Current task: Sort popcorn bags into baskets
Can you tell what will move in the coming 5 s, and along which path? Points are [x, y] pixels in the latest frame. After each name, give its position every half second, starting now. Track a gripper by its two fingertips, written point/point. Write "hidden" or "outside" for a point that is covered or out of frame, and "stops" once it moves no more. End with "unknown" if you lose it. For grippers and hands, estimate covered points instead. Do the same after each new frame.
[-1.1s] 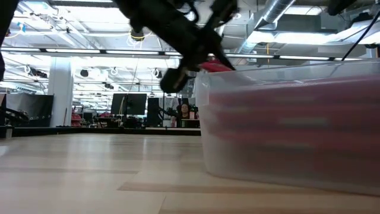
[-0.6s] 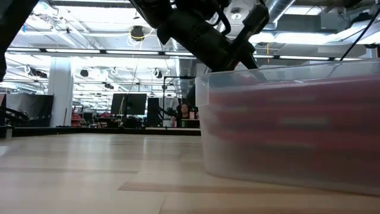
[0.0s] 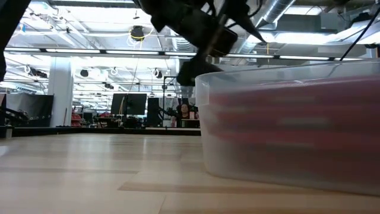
robot's left gripper: [243, 78]/[267, 38] outside outside outside outside outside outside [79, 30]/outside [76, 60]/[54, 20] stops
robot's right gripper: [333, 2]/[337, 7] outside outside outside outside [292, 26]/[290, 31] [298, 52]/[296, 56] [297, 55]/[295, 59] stops

